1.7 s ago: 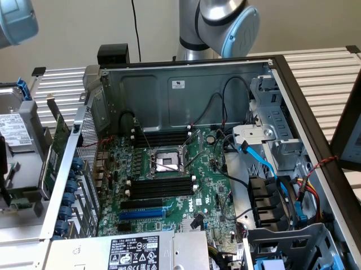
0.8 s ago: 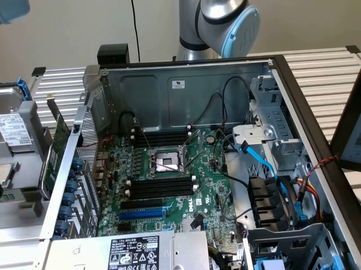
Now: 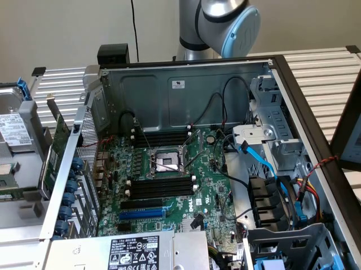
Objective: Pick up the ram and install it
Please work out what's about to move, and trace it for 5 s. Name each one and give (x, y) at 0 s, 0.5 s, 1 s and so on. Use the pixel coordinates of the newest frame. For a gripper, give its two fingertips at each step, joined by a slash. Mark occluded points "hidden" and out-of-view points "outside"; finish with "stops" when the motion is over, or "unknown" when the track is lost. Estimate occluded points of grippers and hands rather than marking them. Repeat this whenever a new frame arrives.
green RAM stick: (5, 182) (5, 172) (5, 161) (5, 151) (6, 142) (7, 132) (7, 123) (8, 114) (8, 105) (17, 99) (27, 97)
black two-finger gripper: outside outside outside outside outside outside outside outside (16, 104)/(19, 101) (27, 100)/(29, 97) (38, 97)/(40, 94)

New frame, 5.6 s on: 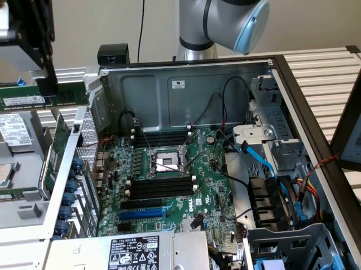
green RAM stick: (37, 97) (53, 95) (69, 94) (86, 93) (102, 92) (118, 91) (133, 91) (140, 89) (146, 87) (152, 86) (154, 85)
black two-finger gripper: (49, 96)/(50, 93) (65, 94)/(67, 91) (82, 92)/(83, 89) (99, 92)/(100, 88) (115, 91)/(116, 88) (131, 91)/(132, 87) (146, 91)/(147, 87) (153, 89)/(153, 86) (159, 87)/(159, 84) (165, 86)/(165, 82) (167, 85)/(167, 82)

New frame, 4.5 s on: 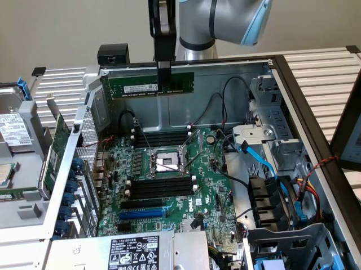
green RAM stick: (152, 86) (154, 85) (157, 85) (157, 84) (157, 84) (157, 86) (158, 88) (158, 89) (158, 90) (158, 92) (159, 94)
black two-finger gripper: (165, 86)/(165, 82) (167, 85)/(167, 82) (169, 85)/(169, 82) (169, 84)/(169, 81) (169, 83)/(169, 80) (169, 86)/(169, 83) (169, 88)/(169, 85) (169, 89)/(169, 85) (169, 90)/(169, 86) (169, 92)/(169, 88) (169, 94)/(169, 91)

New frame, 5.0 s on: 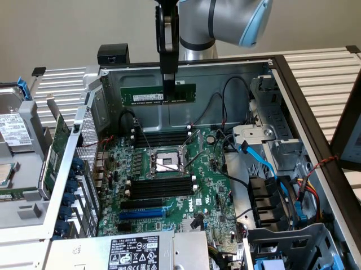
green RAM stick: (159, 94) (159, 95) (159, 95) (159, 96) (159, 99) (159, 102) (160, 105) (160, 108) (160, 111) (160, 114) (160, 118)
black two-finger gripper: (169, 94)/(169, 91) (169, 95)/(169, 91) (169, 95)/(169, 92) (169, 96)/(169, 93) (169, 99)/(169, 95) (170, 102)/(170, 99) (170, 105)/(170, 102) (170, 108)/(170, 105) (170, 111)/(170, 108) (170, 114)/(170, 111) (169, 117)/(169, 114)

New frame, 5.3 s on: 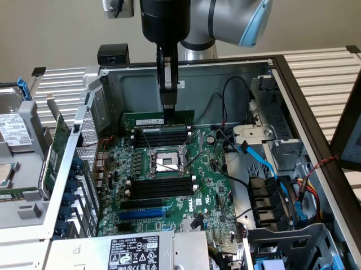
green RAM stick: (159, 120) (159, 123) (159, 126) (160, 130) (160, 133) (160, 136) (160, 140) (160, 142) (161, 144) stops
black two-finger gripper: (169, 119)/(169, 116) (169, 122)/(169, 119) (169, 126)/(169, 122) (169, 130)/(169, 127) (170, 132)/(170, 129) (170, 136)/(170, 132) (170, 140)/(170, 136) (170, 142)/(170, 139) (170, 144)/(170, 141) stops

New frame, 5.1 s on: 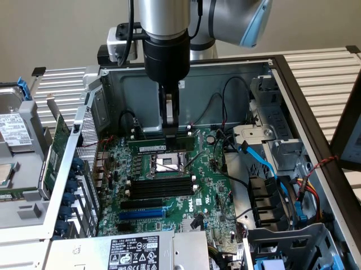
green RAM stick: (161, 146) (161, 148) (161, 149) (162, 151) (162, 154) (161, 156) (161, 158) (161, 160) (161, 162) (161, 165) (161, 168)
black two-finger gripper: (171, 146)/(171, 143) (171, 148)/(171, 144) (171, 149)/(171, 146) (171, 151)/(171, 148) (171, 153)/(171, 150) (170, 155)/(170, 152) (170, 158)/(170, 154) (170, 160)/(170, 156) (170, 161)/(170, 158) (170, 164)/(170, 161) (170, 168)/(170, 164)

